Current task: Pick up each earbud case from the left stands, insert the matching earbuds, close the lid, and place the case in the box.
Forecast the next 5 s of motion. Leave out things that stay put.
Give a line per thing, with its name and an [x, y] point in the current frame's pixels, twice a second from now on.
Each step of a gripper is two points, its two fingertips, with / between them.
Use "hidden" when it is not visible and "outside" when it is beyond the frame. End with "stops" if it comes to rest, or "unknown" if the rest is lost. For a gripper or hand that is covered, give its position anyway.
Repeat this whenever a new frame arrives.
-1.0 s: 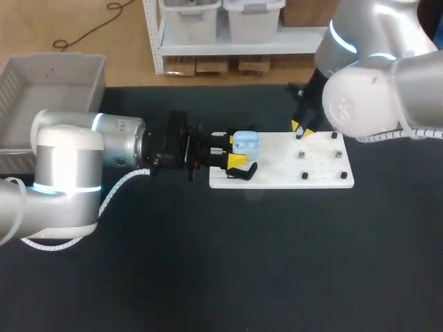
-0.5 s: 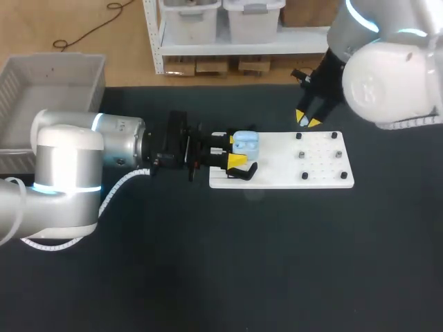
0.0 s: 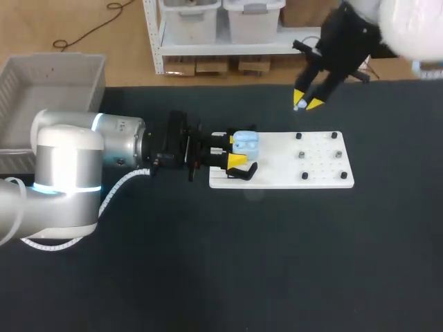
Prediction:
light blue earbud: [300, 105] [271, 109] [255, 116] [252, 114] [249, 124] [248, 127] [246, 130] [244, 135] [243, 139] stops
robot's right gripper: [297, 104]/[305, 108] [265, 111]/[273, 112] [252, 117]/[260, 118] [247, 117]/[256, 117] [247, 126]/[256, 126] [245, 126]/[254, 126] [243, 130]/[252, 130] [240, 134]/[248, 134] [240, 140]/[248, 140] stops

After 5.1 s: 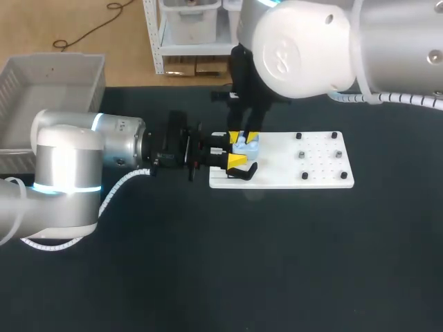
light blue earbud case: [246, 145] [246, 145] [246, 145] [246, 145] [246, 145] [245, 144] [239, 137] [233, 129] [196, 112] [137, 88] [102, 73]
robot's left gripper: [246, 148]/[246, 157] [246, 148]/[246, 157] [247, 148]/[246, 157] [247, 148]/[246, 157] [247, 148]/[246, 157] [247, 148]/[246, 157] [247, 148]/[246, 157] [240, 135]/[240, 144] [214, 109]/[215, 117] [153, 83]/[156, 90] [66, 74]/[73, 80]
robot's right gripper: [237, 141]/[245, 141] [234, 142]/[245, 142] [221, 128]/[262, 131] [246, 112]/[288, 122] [248, 125]/[289, 136] [248, 132]/[290, 143] [249, 133]/[292, 143] [273, 113]/[316, 123] [294, 124]/[337, 130] [298, 125]/[341, 131] [298, 125]/[341, 131]

